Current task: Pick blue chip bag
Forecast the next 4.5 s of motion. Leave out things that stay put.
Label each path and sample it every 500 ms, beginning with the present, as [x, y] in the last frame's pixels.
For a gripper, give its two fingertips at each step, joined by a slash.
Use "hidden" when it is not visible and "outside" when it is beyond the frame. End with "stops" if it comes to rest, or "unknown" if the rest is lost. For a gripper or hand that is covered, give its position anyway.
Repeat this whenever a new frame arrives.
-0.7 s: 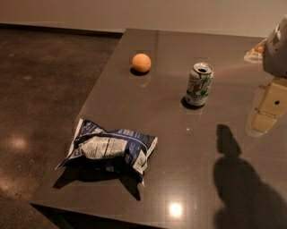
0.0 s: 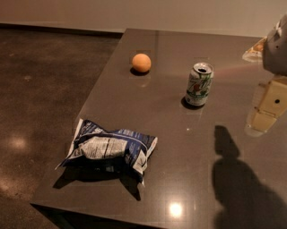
blue chip bag: [110, 149] [110, 149] [110, 149] [110, 149] [110, 149] [110, 149] [110, 149] [108, 150] [107, 150] [120, 131]
robot gripper: [246, 57]/[254, 132] [225, 63]/[237, 145] [204, 69]/[220, 157] [182, 78]/[198, 170] [161, 95]/[168, 185] [145, 107]/[145, 192] [130, 120]/[126, 200] [129, 132]/[125, 181] [127, 144]/[124, 163] [140, 123]/[137, 140]

